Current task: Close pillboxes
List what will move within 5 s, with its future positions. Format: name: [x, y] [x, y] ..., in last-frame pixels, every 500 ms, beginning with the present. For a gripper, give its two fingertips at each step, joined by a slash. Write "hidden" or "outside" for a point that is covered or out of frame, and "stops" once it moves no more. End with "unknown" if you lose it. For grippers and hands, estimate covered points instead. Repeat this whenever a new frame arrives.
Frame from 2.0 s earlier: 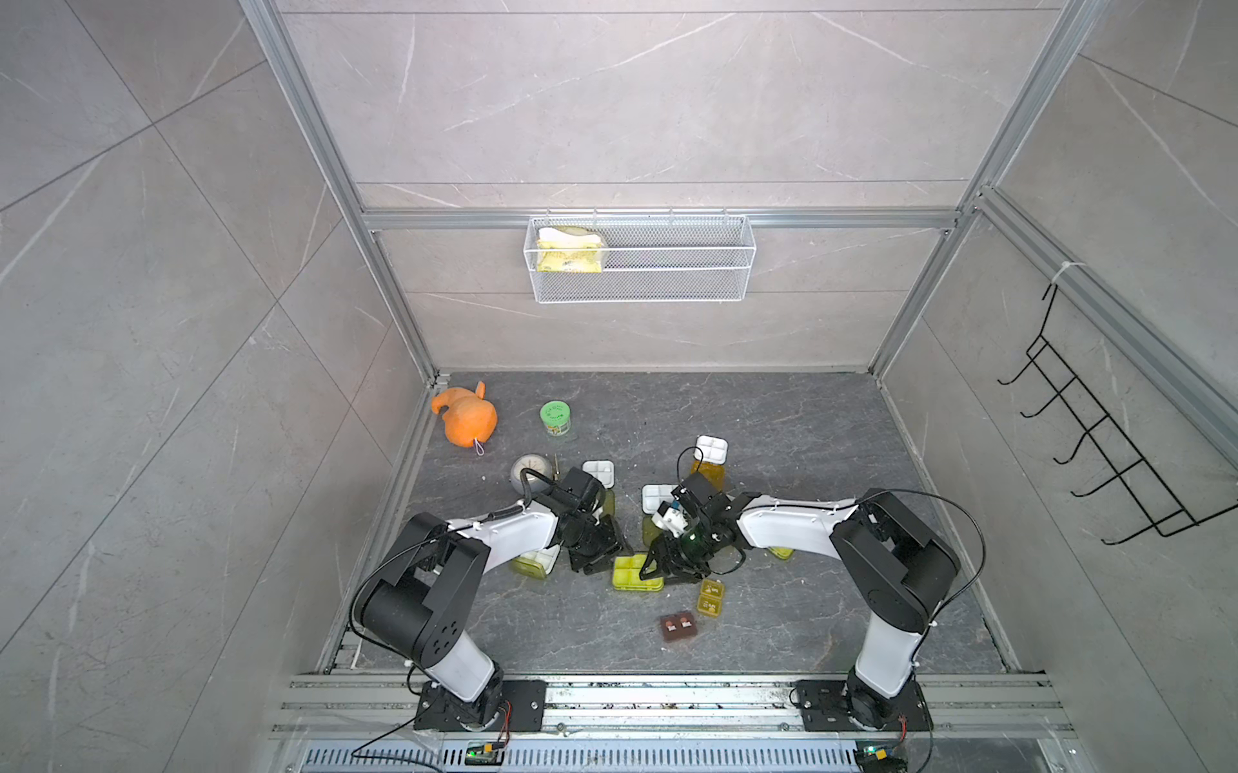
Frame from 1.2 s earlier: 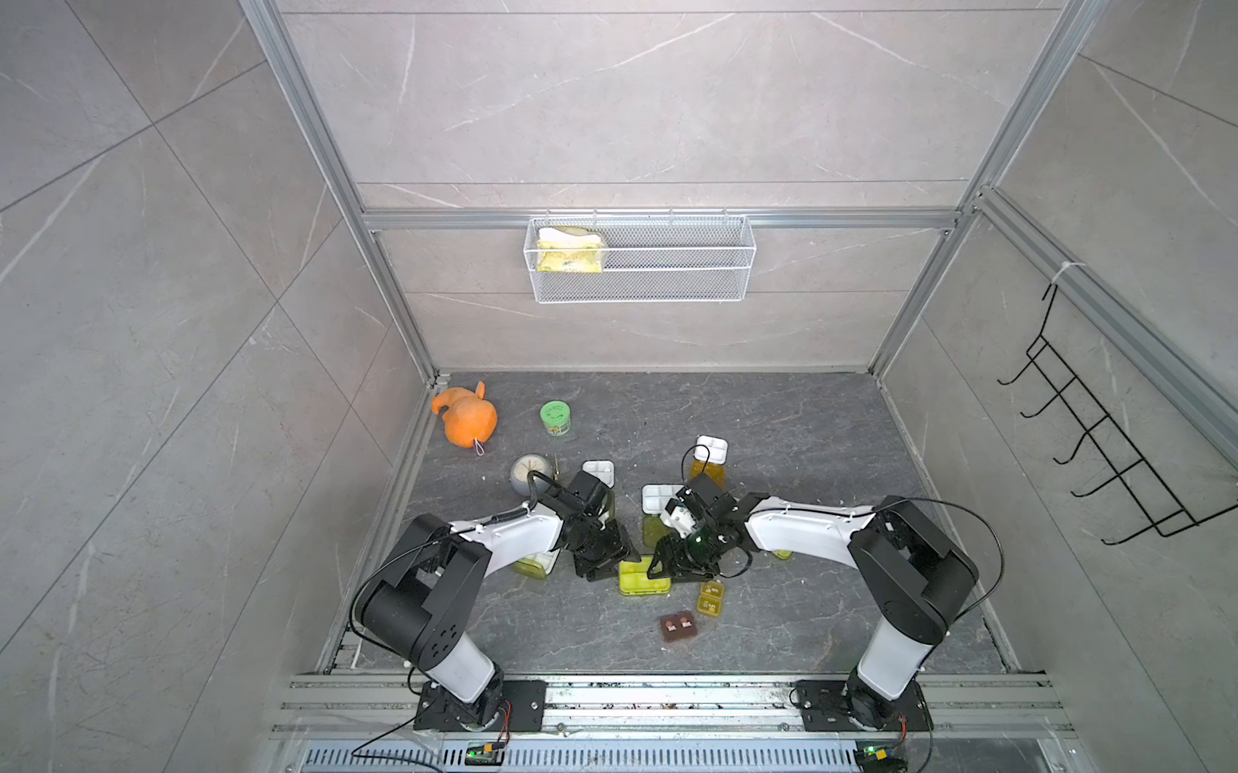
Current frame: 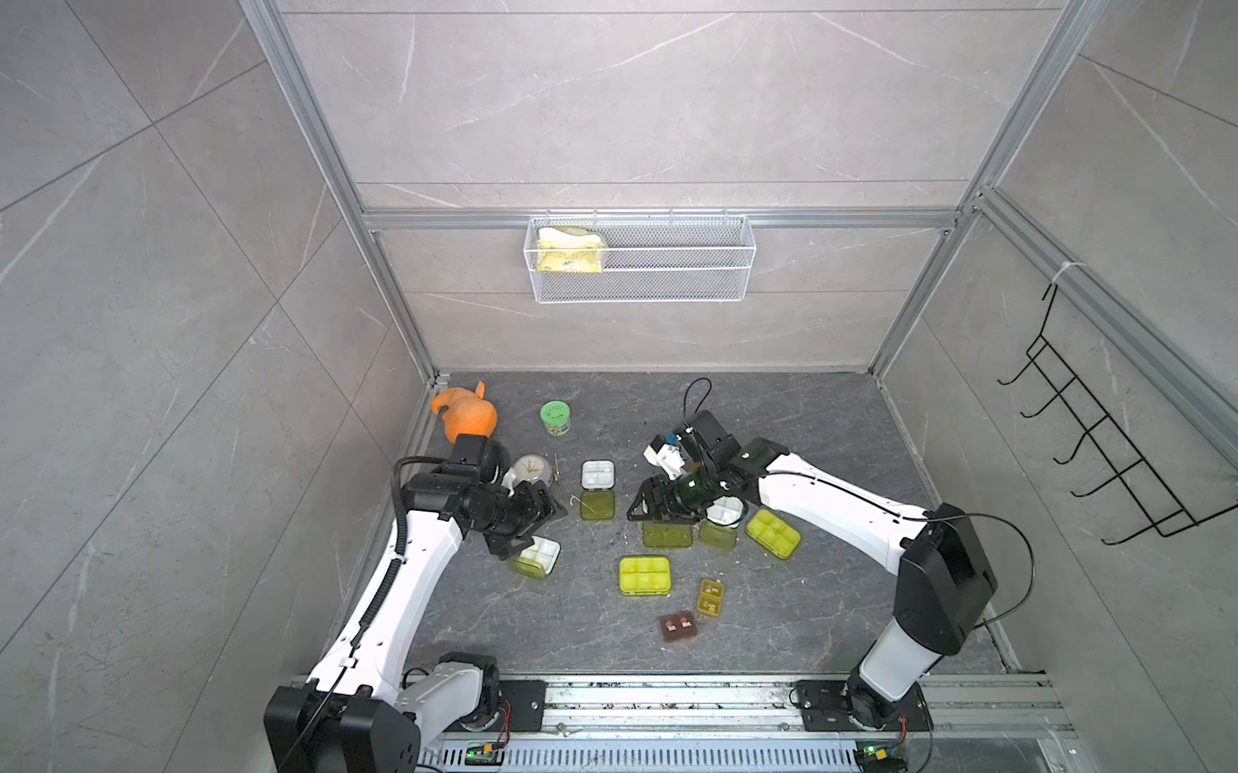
small lime four-compartment pillbox: [534, 557] [534, 557] [534, 557] [536, 557] [550, 564] [575, 580] [576, 578] hidden hidden hidden [575, 580]
robot's left gripper: [536, 540]/[567, 513] [502, 556]/[529, 520] [492, 538]/[511, 503] [510, 549]/[528, 514] [535, 554]/[553, 521] [561, 568]/[582, 535] [541, 572]/[564, 534] [527, 573]/[551, 534] stops
robot's right gripper: [629, 517]/[652, 520] [591, 527]/[614, 522] [573, 558]/[598, 547] [576, 564]/[601, 555] [585, 570]/[610, 560] [595, 578]/[620, 568] [569, 606]/[607, 578] [559, 608]/[595, 575] [563, 607]/[594, 576] [568, 601]/[602, 567] [574, 596]/[604, 567]

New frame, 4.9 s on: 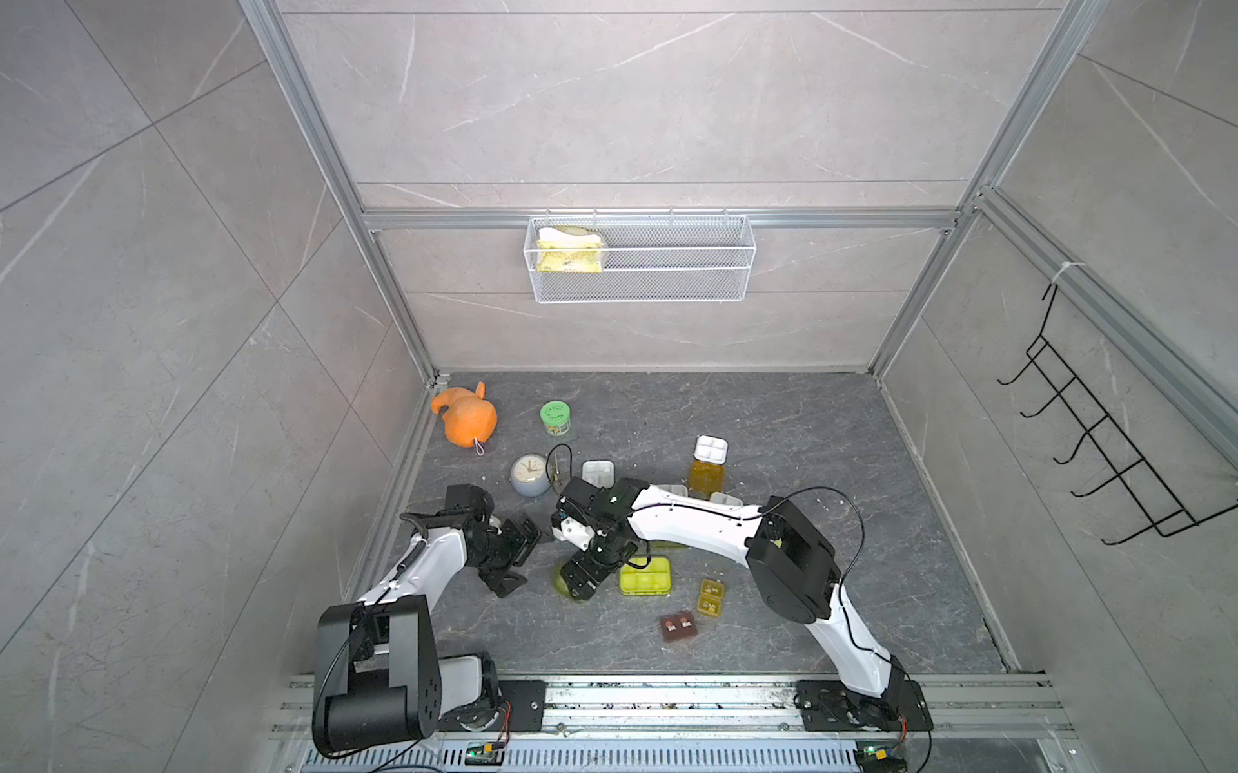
robot's left gripper: [526, 579]/[552, 540] [526, 579]/[552, 540] [528, 578]/[553, 540] [544, 572]/[563, 545] [555, 572]/[566, 556] [562, 569]/[570, 557] [566, 579]/[574, 567] [558, 583]/[568, 568] [547, 579]/[559, 563] [539, 569]/[553, 549] [543, 538]/[561, 516]
robot's right gripper: [574, 596]/[606, 566] [583, 589]/[605, 570] [584, 576]/[613, 557] [582, 592]/[616, 595] [567, 584]/[598, 593] [572, 569]/[596, 578] [572, 560]/[589, 566] [581, 562]/[589, 565] [577, 561]/[587, 564] [563, 572]/[591, 573] [611, 530]/[642, 528]

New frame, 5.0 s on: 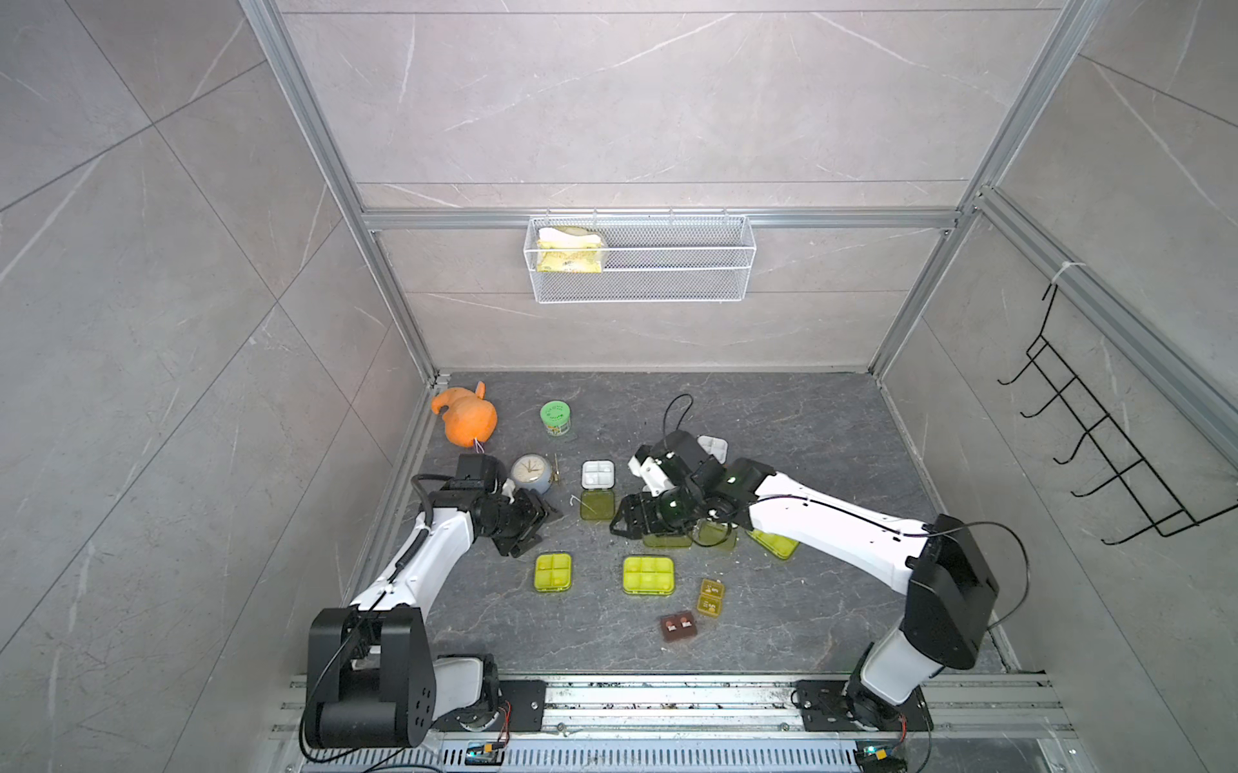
robot's left gripper: [543, 538]/[561, 516] [631, 514]/[656, 501] [672, 525]/[698, 514] [682, 525]/[707, 512] [695, 531]/[721, 520] [698, 534]/[724, 522] [701, 534]/[727, 520] [703, 535]/[729, 520] [705, 535]/[731, 519] [703, 530]/[728, 515] [713, 523]/[721, 518]
robot's right gripper: [611, 530]/[642, 528] [705, 513]/[739, 521] [706, 495]/[734, 504] [704, 494]/[731, 503] [706, 500]/[733, 509] [708, 502]/[734, 512] [711, 503]/[737, 513] [712, 504]/[738, 515] [715, 503]/[741, 513] [711, 498]/[737, 508] [705, 499]/[731, 509]

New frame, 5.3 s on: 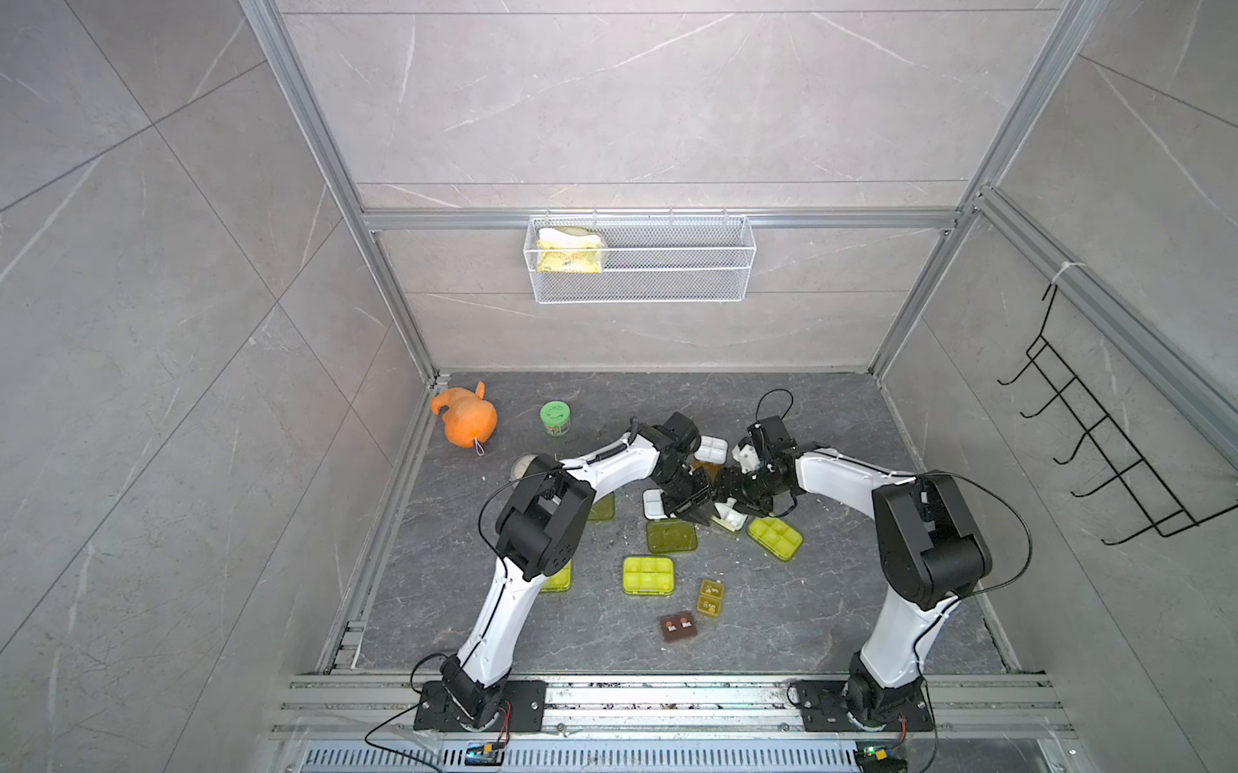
lime six-compartment pillbox: [776, 535] [776, 534] [776, 533] [776, 533] [776, 533] hidden hidden [781, 524] [789, 514] stops
robot's left gripper: [713, 523]/[722, 517] [711, 524]/[722, 516] [725, 506]/[736, 499] [731, 501]/[747, 490] [730, 495]/[748, 482] [693, 477]/[711, 462] [714, 482]/[734, 468] [717, 493]/[737, 480] [720, 501]/[740, 489] [724, 507]/[744, 495] [722, 511]/[742, 500]
robot's right gripper: [705, 499]/[731, 509] [707, 490]/[735, 502] [722, 482]/[744, 492] [736, 475]/[762, 488] [740, 475]/[766, 491] [723, 549]/[748, 570] [726, 540]/[752, 561] [736, 516]/[760, 539] [733, 506]/[755, 529] [730, 501]/[748, 522] [732, 508]/[743, 522]

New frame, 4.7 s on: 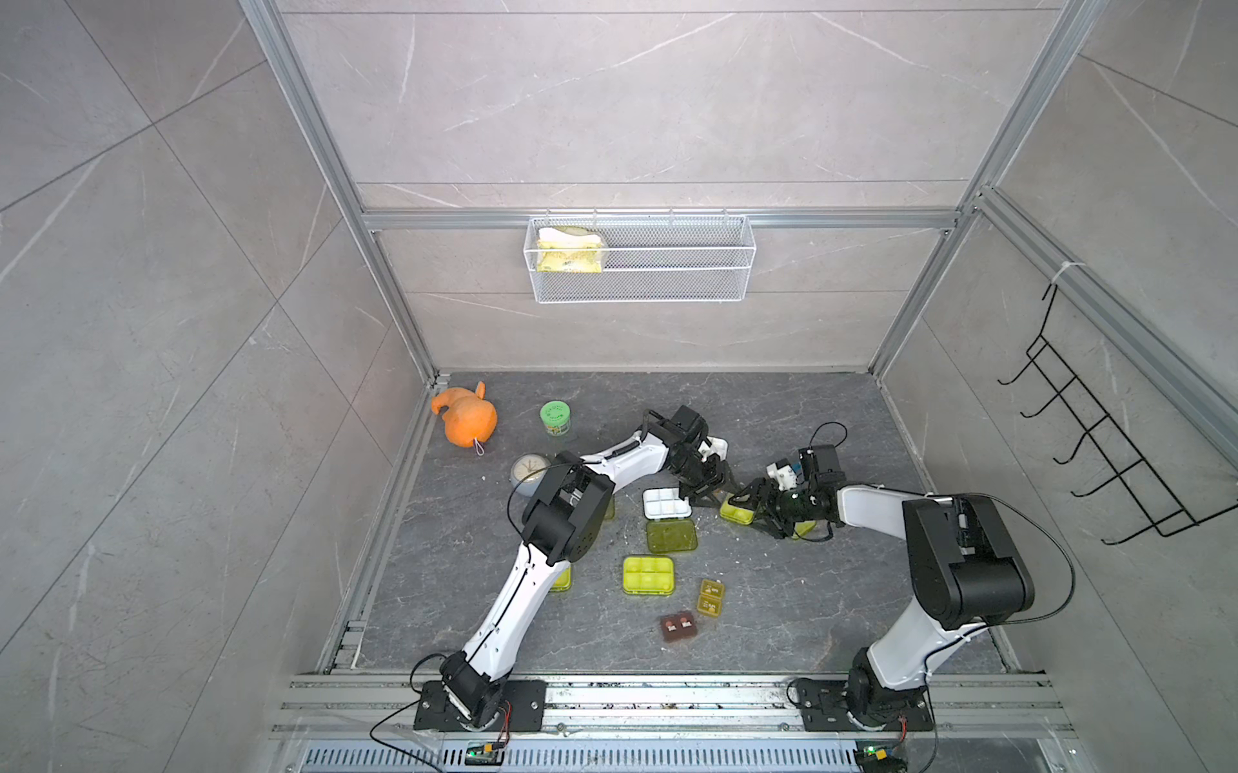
robot's left gripper: [723, 507]/[743, 496] [722, 512]/[742, 501] [718, 514]/[739, 502] [708, 506]/[729, 493] [680, 476]/[700, 461] [675, 461]/[692, 446] [680, 461]/[697, 446] [680, 465]/[697, 450] stops
robot's right gripper: [729, 502]/[745, 522] [733, 510]/[742, 521] [733, 510]/[741, 519] [741, 512]/[759, 531] [746, 472]/[766, 490] [721, 463]/[742, 480] [715, 474]/[735, 490] [711, 473]/[731, 489] [712, 468]/[732, 484] [714, 457]/[733, 472] [710, 469]/[729, 485]

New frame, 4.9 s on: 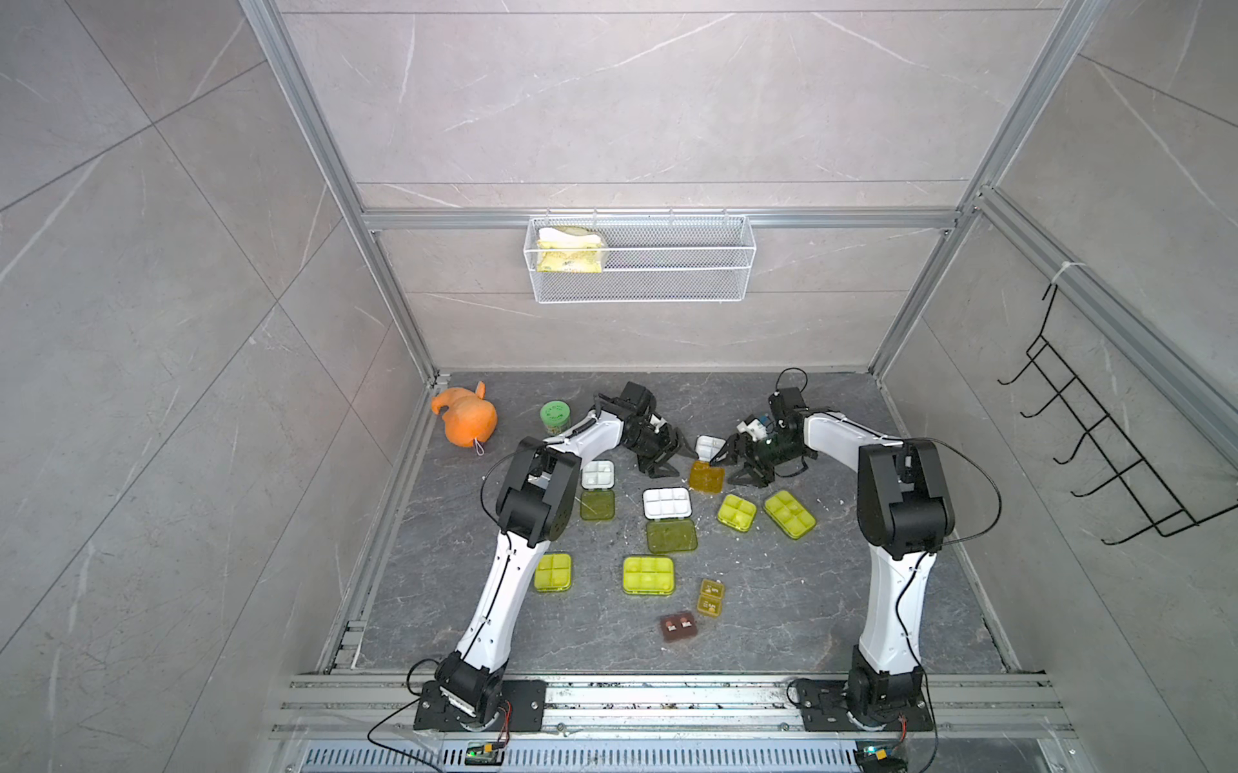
robot's left gripper: [681, 474]/[699, 458] [689, 478]/[707, 462] [694, 481]/[712, 464] [694, 481]/[712, 465] [695, 480]/[712, 464] [688, 471]/[705, 453] [675, 457]/[692, 438] [664, 456]/[681, 436] [669, 443]/[686, 424] [676, 457]/[693, 438] [697, 484]/[715, 466]
robot's right gripper: [710, 465]/[729, 481] [707, 475]/[724, 492] [704, 474]/[719, 492] [703, 473]/[717, 491] [703, 469]/[716, 488] [701, 458]/[711, 477] [700, 438]/[709, 457] [698, 405]/[710, 424] [700, 408]/[717, 424] [701, 414]/[720, 430] [702, 433]/[720, 449]

